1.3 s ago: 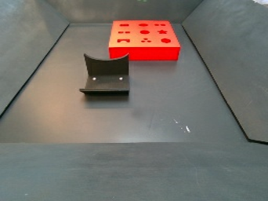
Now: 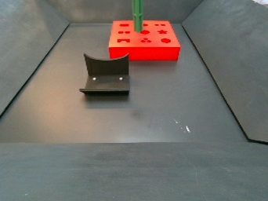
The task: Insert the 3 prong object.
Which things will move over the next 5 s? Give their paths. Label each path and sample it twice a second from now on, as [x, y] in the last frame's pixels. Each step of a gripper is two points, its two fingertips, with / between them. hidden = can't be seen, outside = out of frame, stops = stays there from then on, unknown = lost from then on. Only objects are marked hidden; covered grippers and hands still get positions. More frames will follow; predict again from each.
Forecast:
green three-prong peg: [137, 7] [137, 8] [136, 9] [139, 11] [142, 11] [142, 13] [146, 15] [147, 16] [147, 17] [147, 17] [146, 22]
robot gripper: outside outside outside outside outside outside [147, 1]/[147, 0] [148, 3]/[147, 1] [148, 4]/[147, 1] [148, 4]/[147, 2] [147, 10]/[146, 7]

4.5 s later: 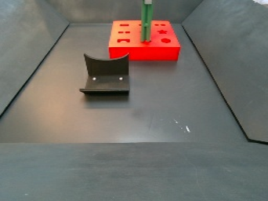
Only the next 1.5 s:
green three-prong peg: [147, 17] [146, 22] [145, 26] [144, 30]
robot gripper: [148, 4]/[147, 2] [147, 10]/[146, 7] [146, 16]/[145, 13] [144, 22]/[144, 19]

